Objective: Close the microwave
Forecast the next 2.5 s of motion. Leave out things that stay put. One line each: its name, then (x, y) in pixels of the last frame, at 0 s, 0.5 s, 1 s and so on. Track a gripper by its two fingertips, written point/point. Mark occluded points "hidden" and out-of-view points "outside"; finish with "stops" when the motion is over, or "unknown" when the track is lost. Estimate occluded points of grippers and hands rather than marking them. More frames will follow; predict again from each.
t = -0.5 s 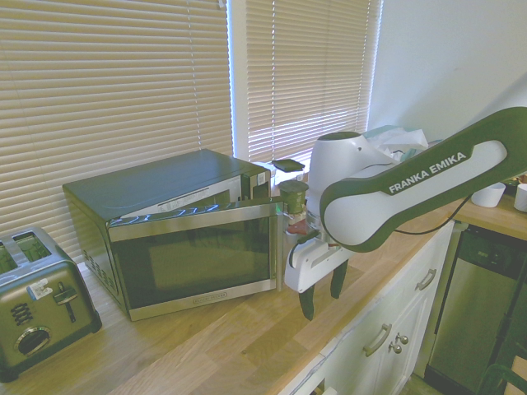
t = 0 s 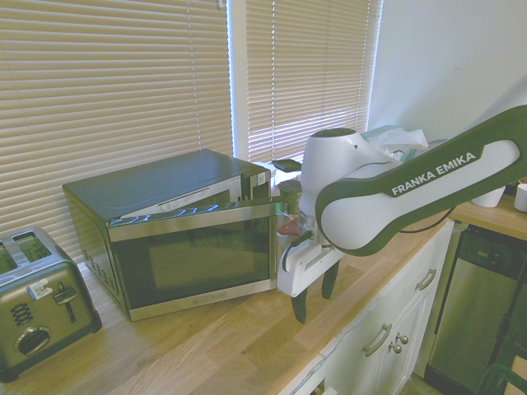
black and steel microwave door: (198, 259) (198, 259) (195, 256) (187, 248) stops
gripper: (323, 296)/(300, 318) (287, 273)/(260, 293) (253, 240)/(222, 254) (236, 220)/(206, 231) (236, 223)/(207, 233) (279, 247)/(252, 261)

